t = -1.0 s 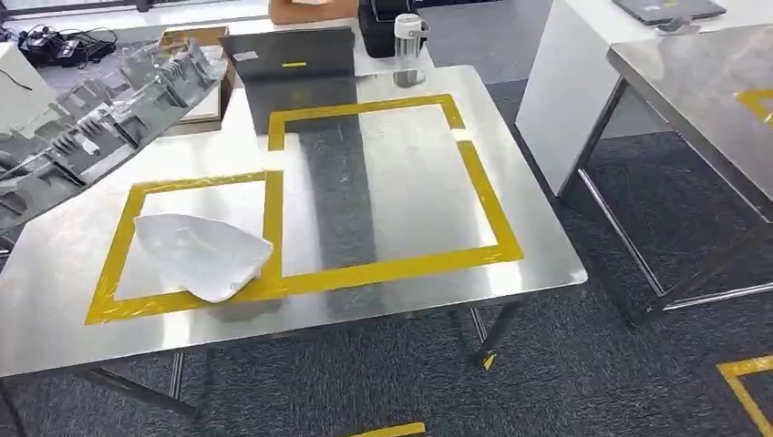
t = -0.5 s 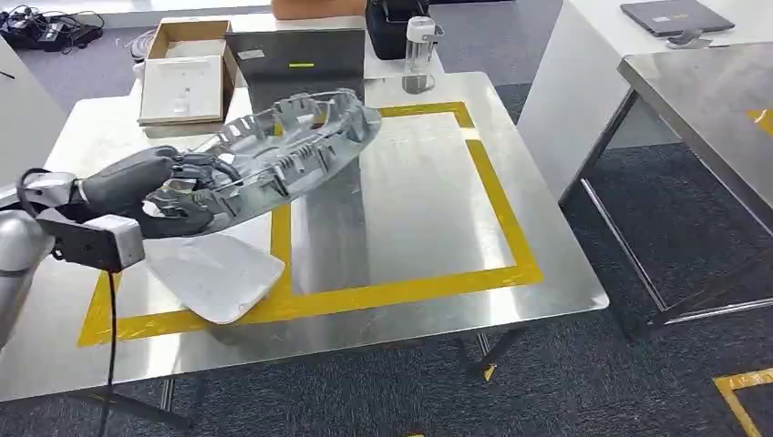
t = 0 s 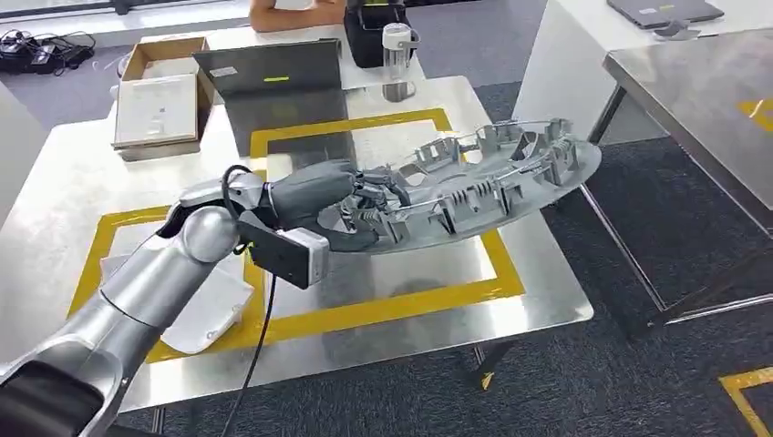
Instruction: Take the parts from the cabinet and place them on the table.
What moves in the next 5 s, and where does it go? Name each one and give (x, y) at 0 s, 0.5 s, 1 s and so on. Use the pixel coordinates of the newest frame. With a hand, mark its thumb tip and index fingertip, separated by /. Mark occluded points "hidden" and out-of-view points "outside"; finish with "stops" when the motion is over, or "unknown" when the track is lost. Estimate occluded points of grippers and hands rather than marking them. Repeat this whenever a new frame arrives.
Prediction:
silver wheel cover: (461, 192) (401, 171) (313, 152) (312, 167) (315, 187) (310, 195) (307, 180) (314, 155) (313, 133) (313, 112) (313, 99)
left robot hand: (377, 238)/(408, 202) (347, 206)/(373, 177) (281, 188)/(299, 164) (283, 196)/(300, 163) (300, 201)/(325, 153) (323, 203)/(357, 145) (344, 200)/(386, 141) (348, 194)/(394, 134) (363, 198)/(410, 138) (378, 202)/(426, 143) (386, 204)/(436, 146)

